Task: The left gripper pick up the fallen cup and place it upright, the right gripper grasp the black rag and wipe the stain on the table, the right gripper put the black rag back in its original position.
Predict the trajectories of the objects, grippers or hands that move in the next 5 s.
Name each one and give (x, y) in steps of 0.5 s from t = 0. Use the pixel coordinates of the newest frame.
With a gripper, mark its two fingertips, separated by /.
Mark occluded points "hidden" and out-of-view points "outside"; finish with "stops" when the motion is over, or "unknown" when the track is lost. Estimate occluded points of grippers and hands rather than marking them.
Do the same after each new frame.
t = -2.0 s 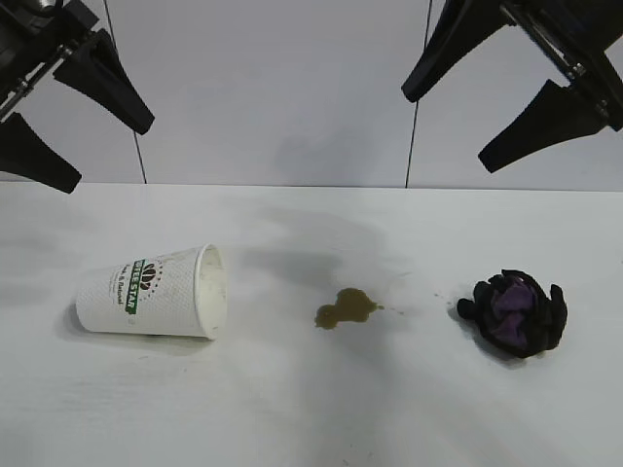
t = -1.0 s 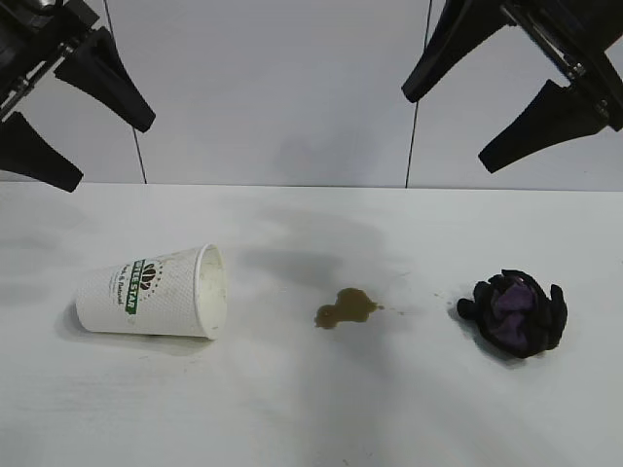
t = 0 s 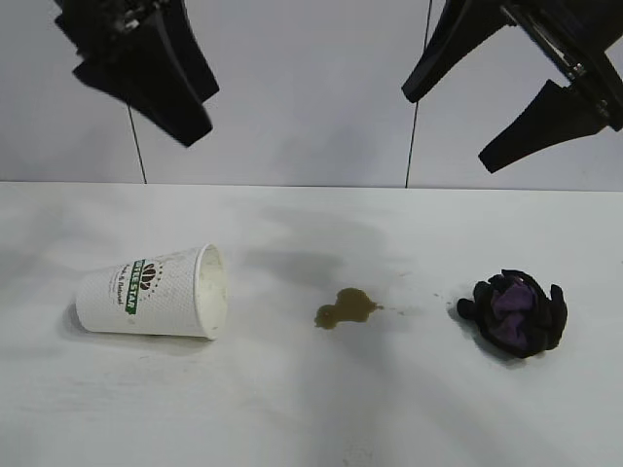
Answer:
white paper cup: (156, 294) (156, 294) (156, 294) (157, 291) (179, 277) (215, 137) (132, 120) (118, 172) (108, 214) (109, 237) (109, 247)
robot's left gripper: (208, 108)/(194, 137) (205, 157)/(182, 205) (205, 247)/(179, 294) (209, 274)/(183, 320) (217, 264)/(202, 301) (236, 91)/(241, 107) (127, 73)/(127, 84) (114, 132)/(119, 156) (103, 173)/(111, 205) (112, 202)/(120, 230) (110, 203)/(120, 233)

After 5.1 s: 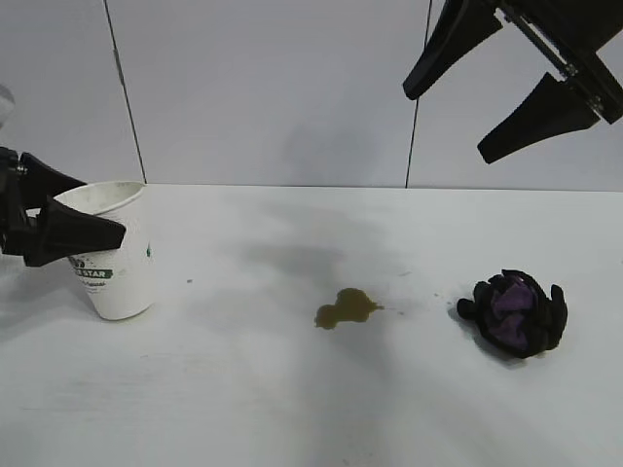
robot's left gripper: (104, 209)/(117, 239) (102, 226)/(111, 261) (87, 268)/(92, 303) outside outside stops
robot's right gripper: (428, 110)/(474, 147) (428, 107)/(473, 144) (428, 107)/(474, 144) (428, 108)/(474, 144) (428, 108)/(474, 143) (429, 112)/(475, 148) (432, 119)/(478, 155) (444, 133)/(491, 166) (513, 183)/(561, 196) (518, 249)/(566, 251) (511, 309)/(557, 308)

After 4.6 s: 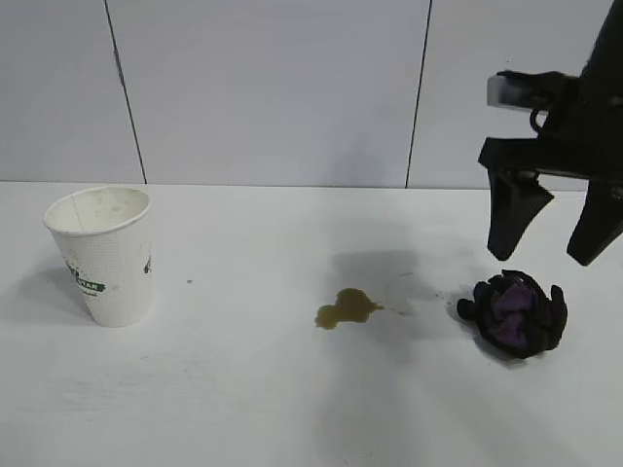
black and purple rag: (515, 313) (518, 313) (501, 292) (409, 227) (291, 260) (299, 318) (368, 301) (407, 295) (287, 298) (325, 294) (433, 295)
robot's right gripper: (517, 260)/(565, 261) (512, 312)/(558, 310) (530, 311)/(537, 311) (430, 204)/(436, 205) (301, 270)/(307, 271) (308, 314)/(314, 314) (379, 302)/(385, 302) (431, 300)/(437, 300) (294, 297)/(300, 297) (330, 299)/(336, 298) (469, 296)/(475, 295)

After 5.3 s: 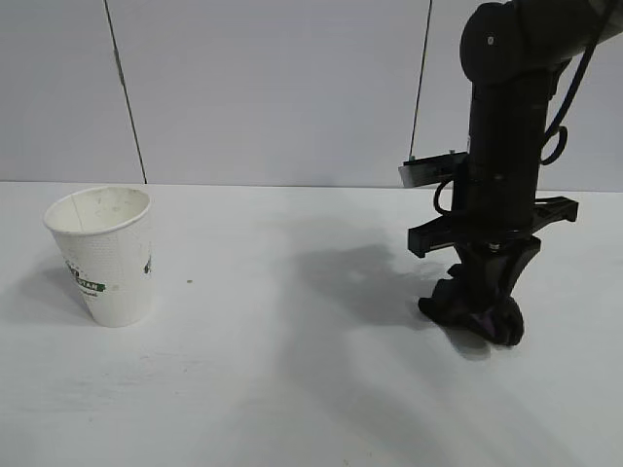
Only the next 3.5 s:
black and purple rag: (474, 307) (532, 286) (471, 286) (380, 274) (373, 273) (403, 282) (390, 289) (390, 289)
robot's right gripper: (490, 305)/(496, 303) (542, 281)/(547, 278) (578, 280)/(584, 278) (375, 269)/(380, 269) (424, 273)/(429, 271) (409, 278)/(414, 278) (375, 264)/(418, 264) outside

